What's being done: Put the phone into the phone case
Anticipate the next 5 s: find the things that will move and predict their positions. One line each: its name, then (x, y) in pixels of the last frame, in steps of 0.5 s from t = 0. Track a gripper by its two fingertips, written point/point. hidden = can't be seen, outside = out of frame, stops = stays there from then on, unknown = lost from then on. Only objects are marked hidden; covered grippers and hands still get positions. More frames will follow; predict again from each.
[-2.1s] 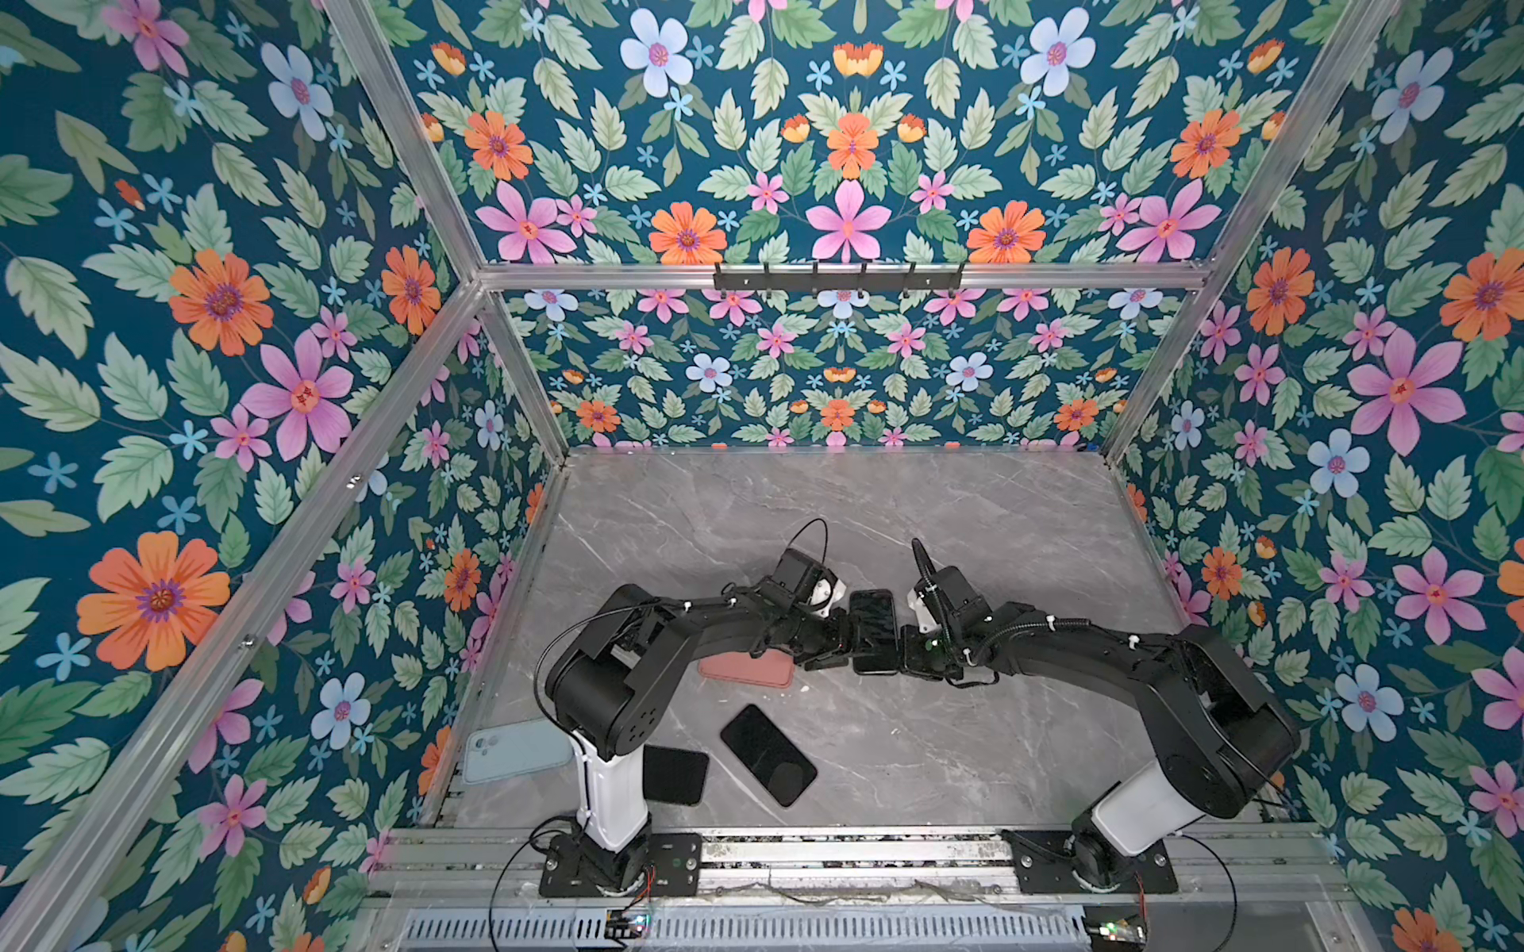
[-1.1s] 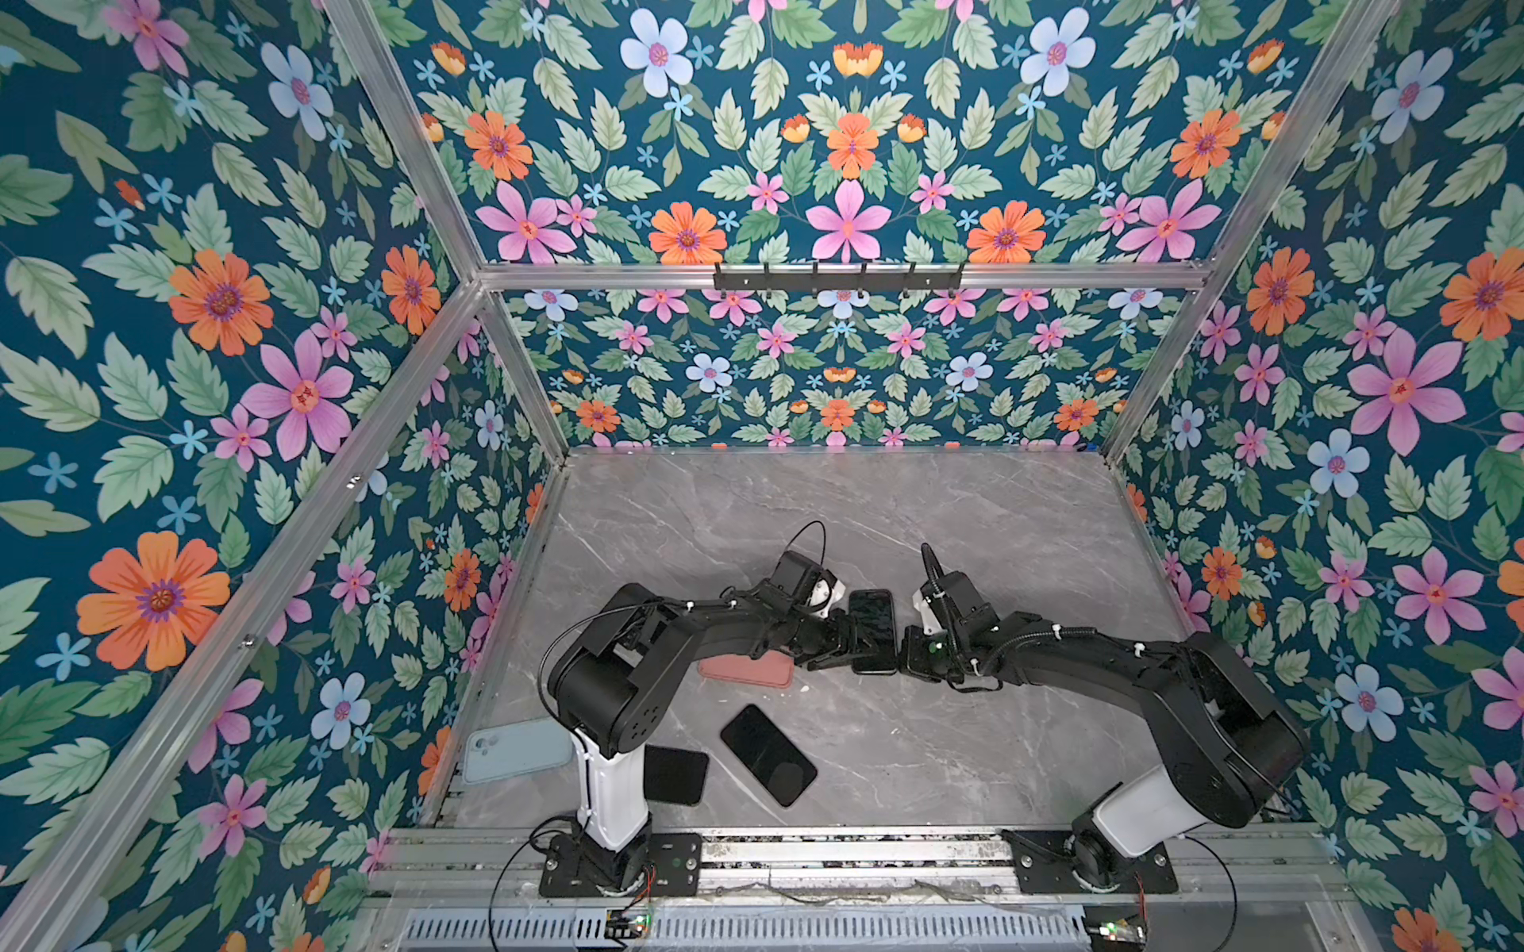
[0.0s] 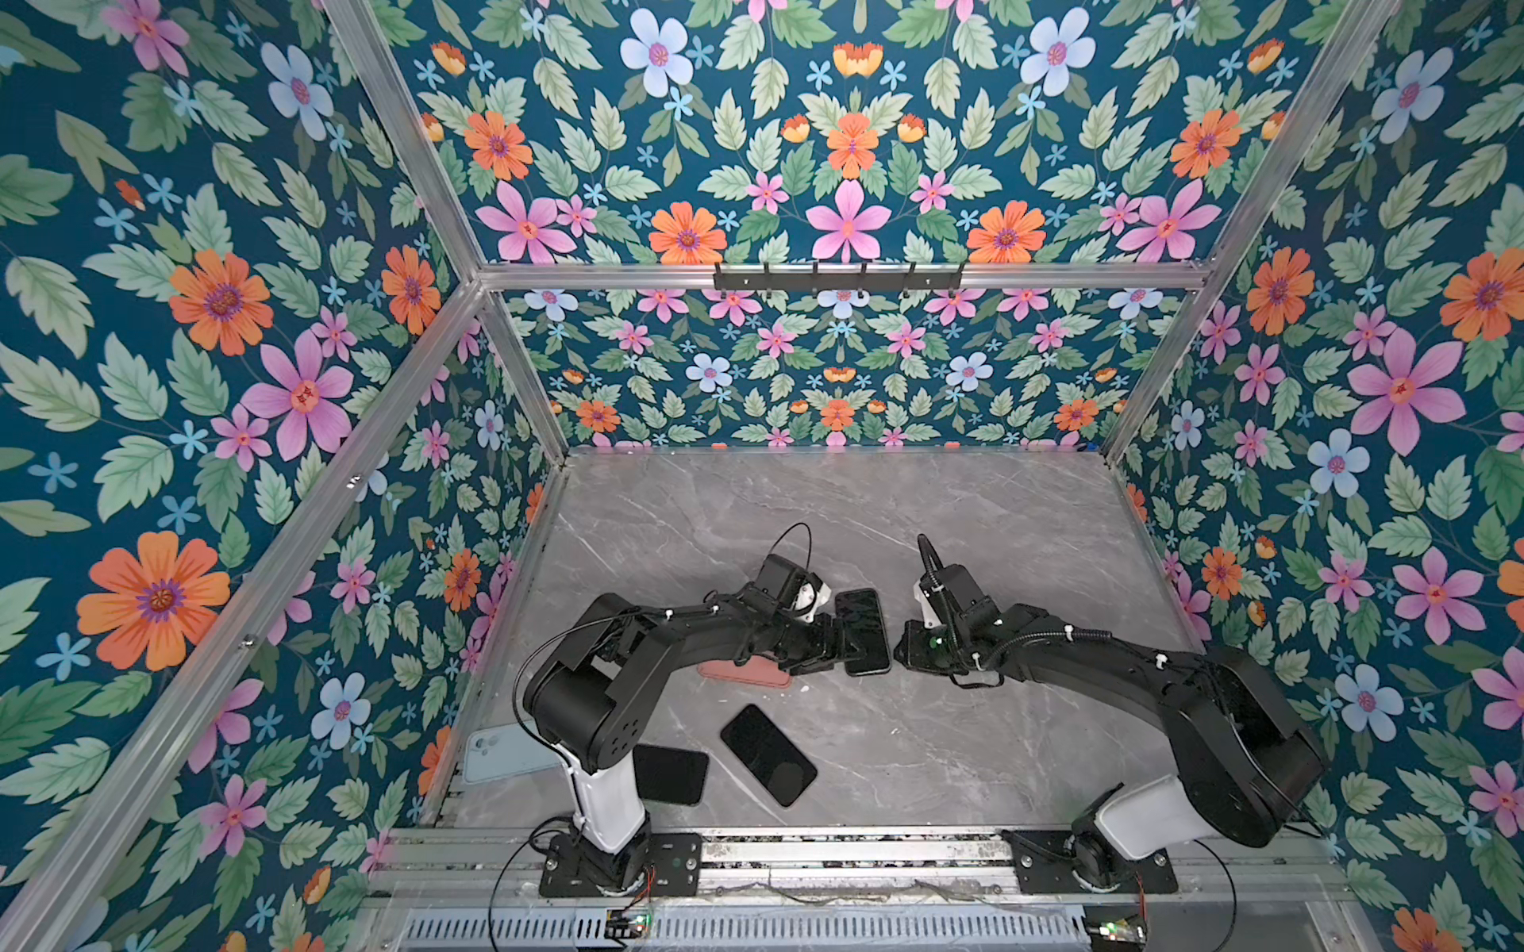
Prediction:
robot's left gripper: (833, 664)/(862, 654) (843, 664)/(864, 657) (845, 665)/(863, 658) (835, 667)/(858, 659) (843, 669)/(868, 663) (848, 669)/(871, 663) (848, 669)/(870, 663) (827, 657)/(854, 652) (831, 623)/(866, 617) (801, 616)/(842, 608) (763, 618)/(811, 607)
robot's right gripper: (894, 655)/(906, 657) (884, 662)/(889, 663) (887, 664)/(888, 665) (896, 646)/(905, 647) (880, 655)/(897, 658) (881, 665)/(892, 666) (886, 665)/(892, 666) (891, 653)/(911, 656) (883, 648)/(911, 650) (869, 645)/(908, 645) (842, 638)/(892, 637)

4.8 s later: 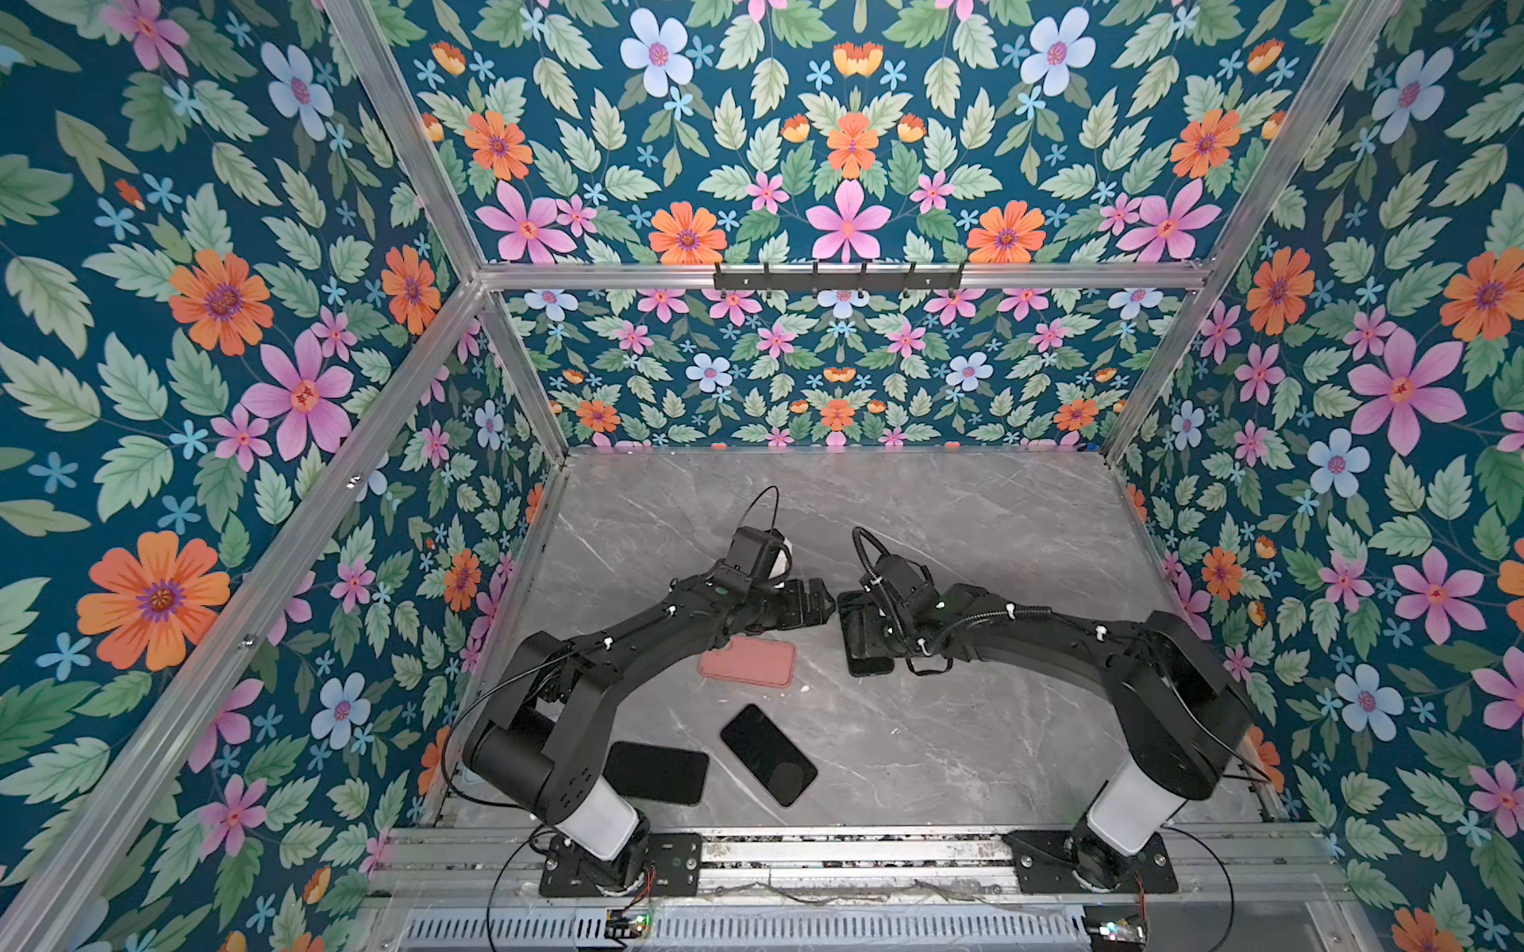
black phone in dark case: (864, 631) (864, 631) (893, 620) (929, 607) (962, 596) (980, 591) stops
robot's left gripper: (784, 614)/(832, 606) (744, 620)/(792, 606) (738, 633)/(787, 617) (759, 627)/(806, 613) (825, 605)/(873, 599) (829, 604)/(876, 598) (824, 602)/(871, 595) (814, 601)/(862, 595) (774, 633)/(824, 622) (722, 677)/(772, 656) (697, 691)/(741, 661)
robot's right gripper: (851, 639)/(895, 638) (839, 638)/(893, 635) (848, 637)/(888, 633) (873, 624)/(914, 621) (955, 593)/(996, 593) (960, 598)/(999, 596) (955, 597)/(999, 594) (955, 587)/(1003, 584) (905, 621)/(951, 610) (846, 656)/(886, 636) (791, 738)/(827, 703)

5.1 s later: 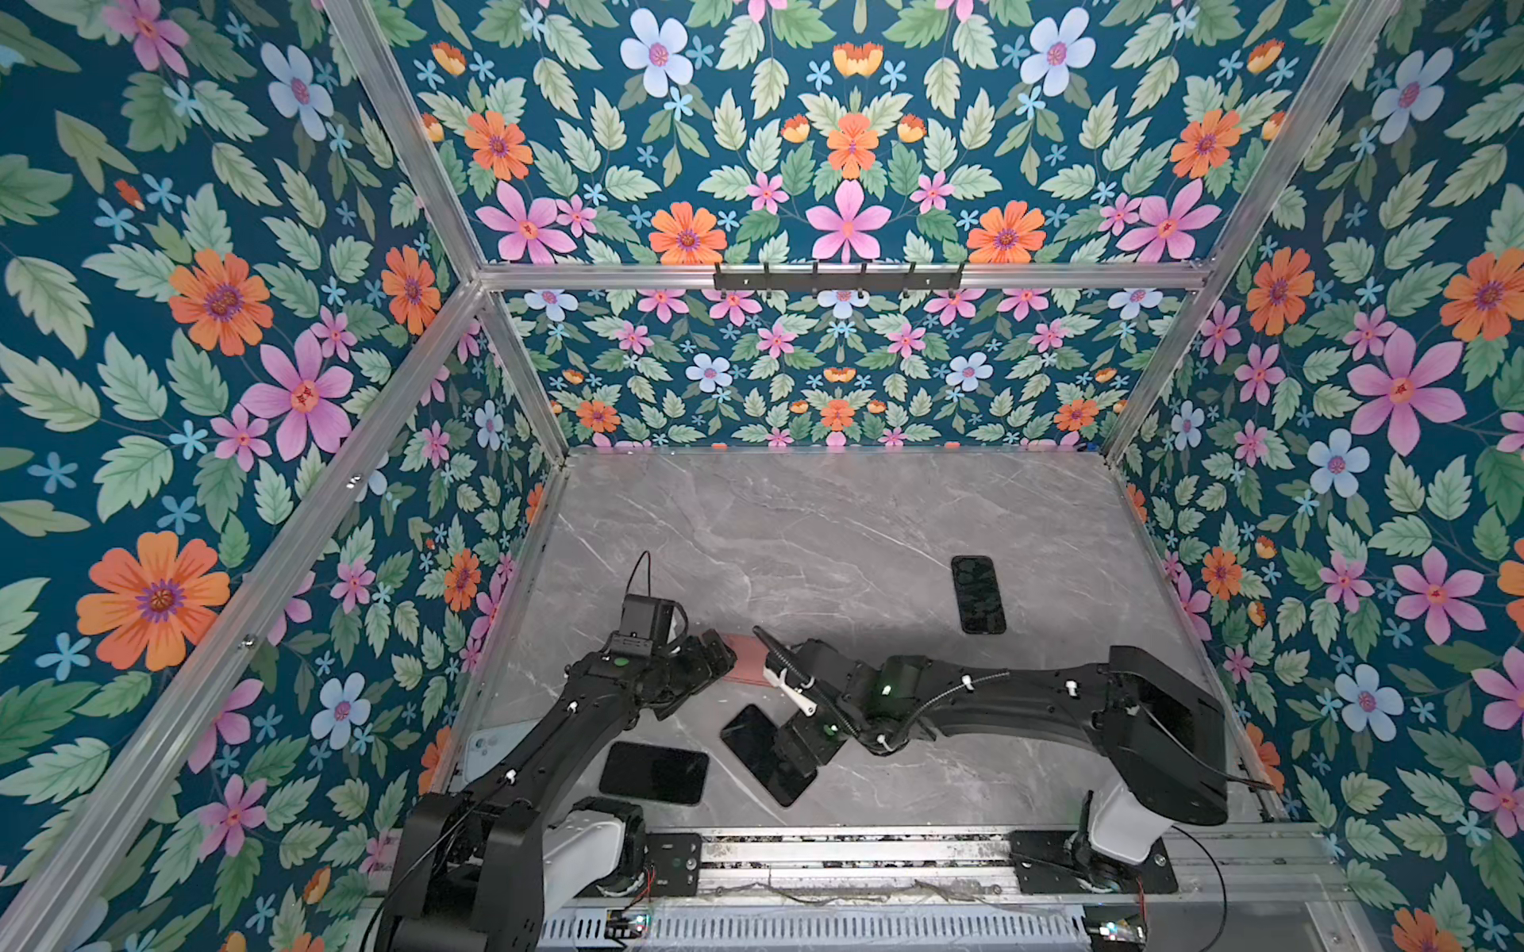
black phone: (767, 754) (767, 754) (767, 754) (767, 754) (776, 754) (794, 745) (803, 733) (804, 724) (803, 716) (812, 681) (824, 643)
robot's left gripper: (691, 690)/(734, 658) (675, 693)/(717, 657) (674, 691)/(717, 656) (681, 693)/(724, 659) (704, 706)/(737, 677) (750, 705)/(772, 688) (775, 689)/(783, 683) (780, 683)/(784, 681) (784, 676)/(786, 675) (787, 645)/(788, 644) (784, 619)/(785, 617)
robot's right gripper: (779, 752)/(815, 714) (753, 782)/(793, 731) (758, 792)/(795, 740) (764, 781)/(795, 743) (786, 773)/(817, 738) (794, 756)/(825, 723) (799, 747)/(829, 715) (797, 743)/(828, 712) (782, 745)/(823, 700) (807, 684)/(854, 661) (865, 639)/(892, 657)

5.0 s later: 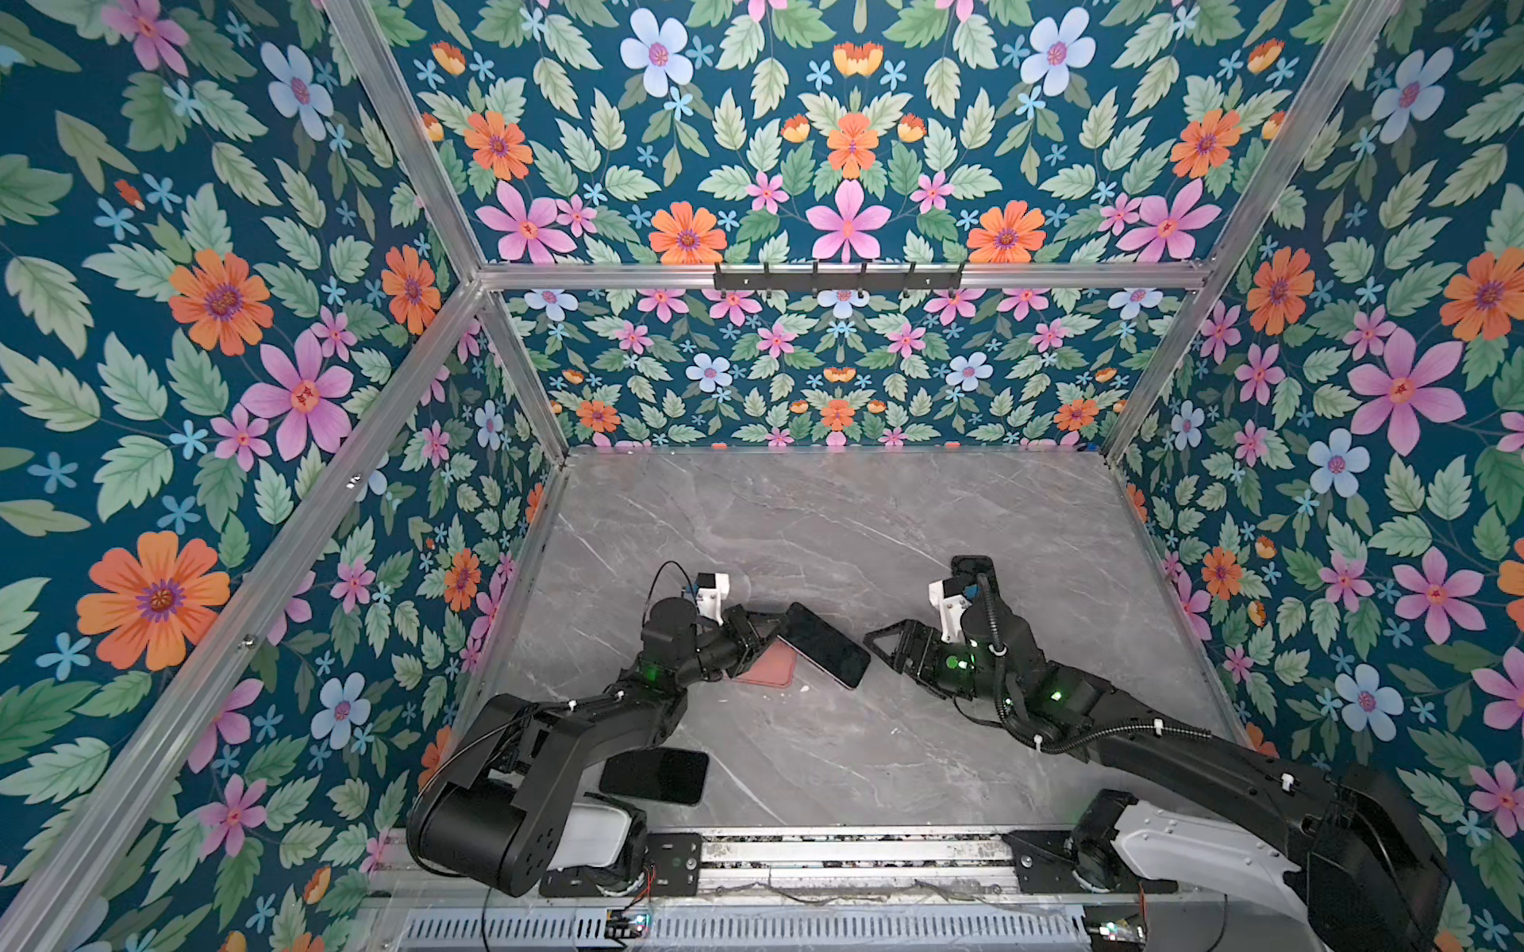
black phone: (824, 643) (836, 633) (842, 627) (843, 624) (846, 624) (851, 626) (860, 637) (860, 639) (852, 630) (857, 639) (858, 655)
pink phone case: (748, 659) (748, 659) (748, 659) (748, 659) (748, 659) (748, 659) (748, 659) (748, 660) (750, 661) (776, 664) (808, 664)
robot's left gripper: (784, 619)/(785, 617) (791, 611)/(792, 610) (796, 609)/(796, 608) (798, 605)/(798, 604) (799, 605)/(799, 604) (801, 605)/(801, 602) (770, 596)/(790, 574) (690, 645)/(726, 618) (697, 657)/(732, 633) (733, 665)/(764, 643) (762, 668)/(793, 646)
robot's right gripper: (865, 639)/(892, 657) (876, 644)/(890, 670) (876, 641)/(885, 662) (879, 631)/(884, 645) (880, 632)/(882, 637) (884, 626)/(885, 628) (899, 644)/(900, 646) (881, 645)/(882, 646) (876, 633)/(877, 635) (890, 628)/(892, 629) (891, 641)/(892, 642)

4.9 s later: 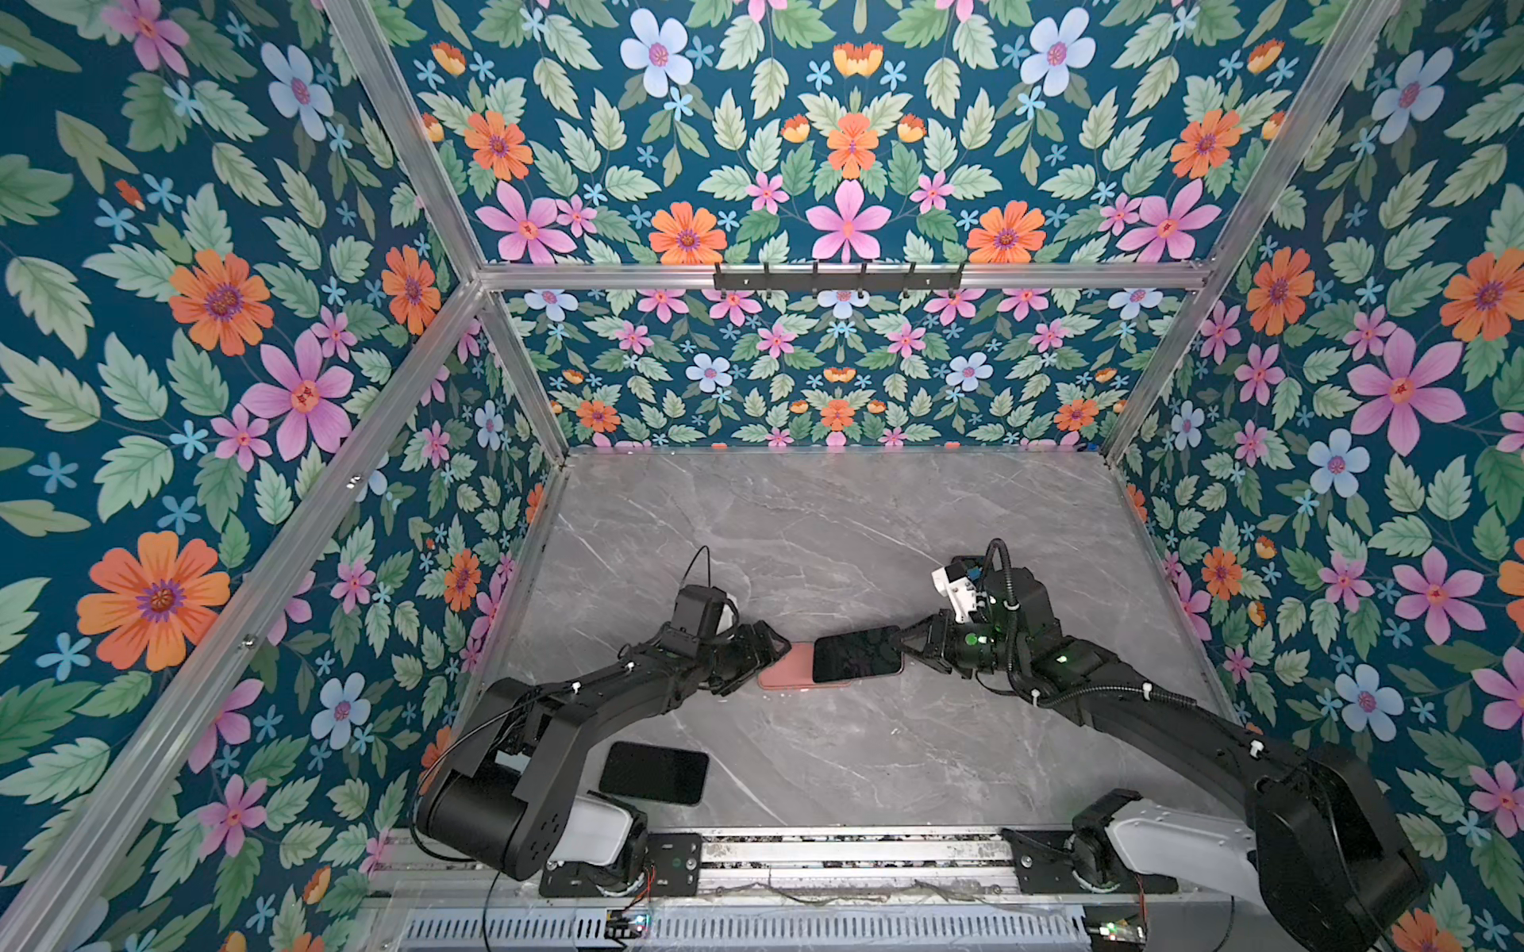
pink phone case: (803, 664) (831, 662) stops
robot's left gripper: (756, 669)/(787, 648) (784, 657)/(813, 638) (770, 663)/(799, 642) (774, 662)/(802, 642) (780, 661)/(805, 641) (782, 662)/(806, 642) (778, 669)/(801, 651) stops

